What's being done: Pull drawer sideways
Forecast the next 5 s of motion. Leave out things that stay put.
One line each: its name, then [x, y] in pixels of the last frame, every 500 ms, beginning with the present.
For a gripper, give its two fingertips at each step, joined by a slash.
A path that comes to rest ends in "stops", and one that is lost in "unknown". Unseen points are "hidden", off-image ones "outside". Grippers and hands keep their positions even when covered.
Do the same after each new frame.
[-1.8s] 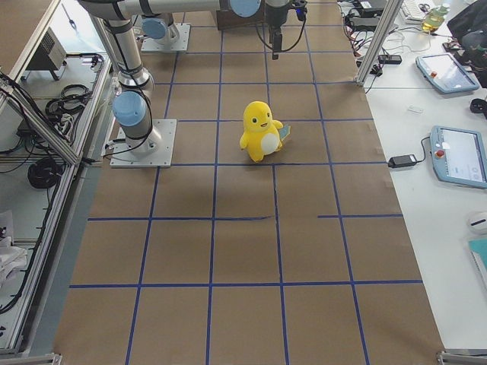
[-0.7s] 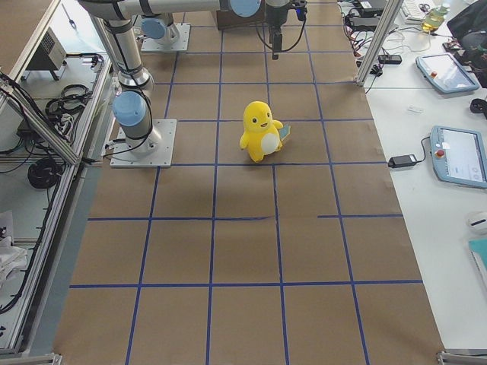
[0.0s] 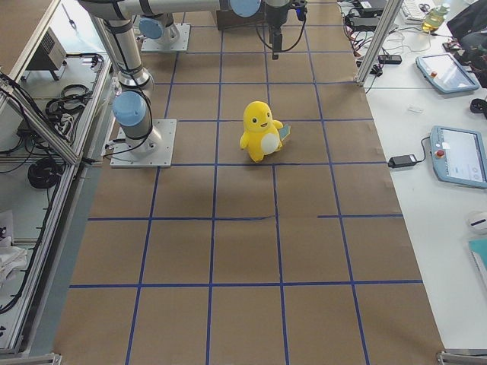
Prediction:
robot's left gripper: outside/[260, 12] outside/[253, 12] outside/[251, 9] outside/[251, 9] outside/[248, 8] outside/[249, 6] outside/[249, 4] stops

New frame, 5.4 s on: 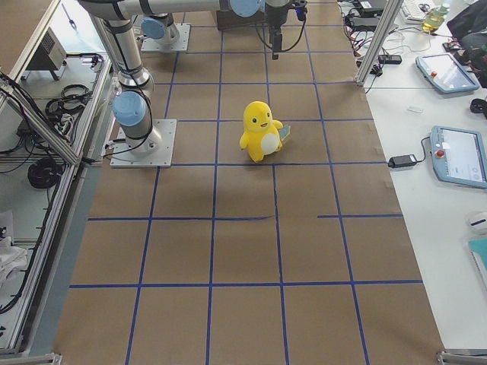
robot's left gripper: outside/[250, 0] outside outside outside/[251, 0] outside/[252, 3] [254, 3]/[253, 7] [255, 5]/[255, 10] [257, 6]/[257, 11] stops

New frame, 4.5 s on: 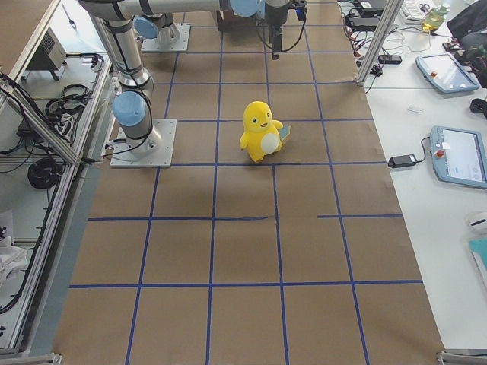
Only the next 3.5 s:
robot's left gripper: [257, 8]/[257, 12] [257, 7]/[257, 13] [261, 1]/[260, 19] [265, 1]/[264, 17] outside/[263, 1] outside outside outside

